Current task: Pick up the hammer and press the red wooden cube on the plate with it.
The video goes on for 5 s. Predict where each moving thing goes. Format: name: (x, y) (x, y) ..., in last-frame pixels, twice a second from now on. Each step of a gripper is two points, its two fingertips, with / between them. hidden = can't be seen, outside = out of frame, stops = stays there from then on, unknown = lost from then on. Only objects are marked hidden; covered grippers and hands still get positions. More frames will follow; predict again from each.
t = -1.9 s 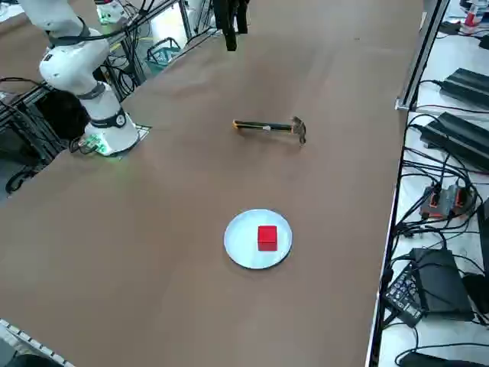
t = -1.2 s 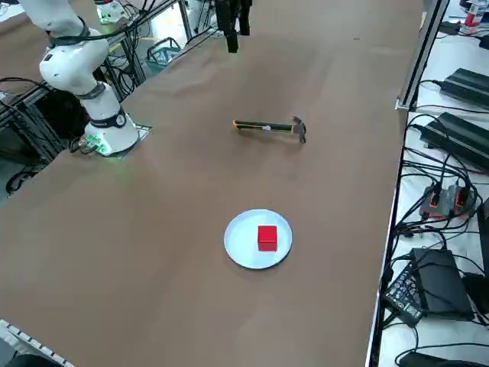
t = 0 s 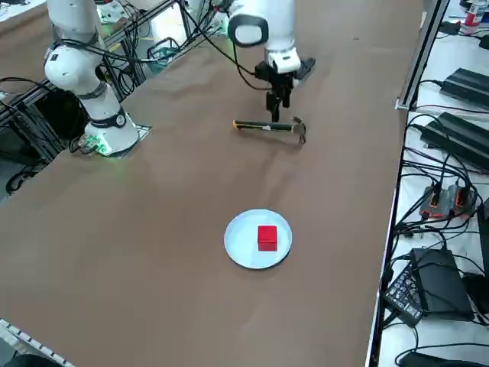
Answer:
black and yellow claw hammer: (274, 128) (274, 128) (274, 128) (267, 134) (255, 147) (242, 160) (234, 175) (230, 192) (232, 196) (238, 187) (239, 193)
gripper: (281, 124)/(293, 110) (282, 134)/(295, 121) (282, 139)/(293, 128) (288, 136)/(291, 133) (288, 134)/(291, 130) (266, 158)/(270, 154) (238, 197)/(242, 192) (237, 212)/(241, 207) (248, 213)/(252, 208) (251, 203)/(255, 198) (248, 214)/(252, 209)

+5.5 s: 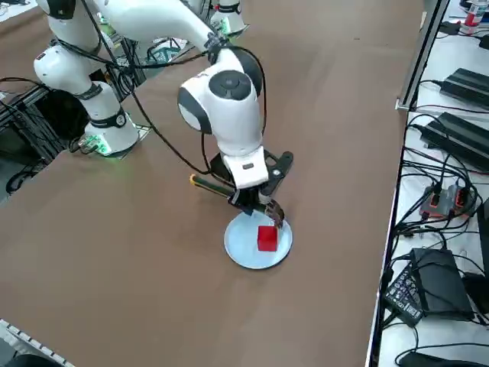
black and yellow claw hammer: (240, 199) (240, 198) (239, 196) (239, 195) (254, 167) (270, 138) (281, 119) (279, 126) (278, 128) stops
gripper: (253, 213)/(257, 208) (246, 200)/(250, 194) (241, 221)/(245, 215) (253, 208)/(256, 203) (269, 156)/(272, 151) (294, 127)/(296, 123) (297, 131)/(299, 127) (294, 136)/(296, 133) (292, 138)/(294, 134) (291, 139)/(293, 135) (291, 139)/(297, 125)

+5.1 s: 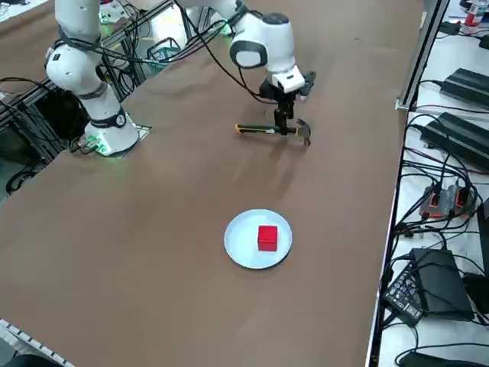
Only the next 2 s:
gripper: (290, 135)/(298, 120) (285, 106)/(294, 89) (267, 80)/(276, 61) (256, 63)/(267, 44) (235, 56)/(249, 38)

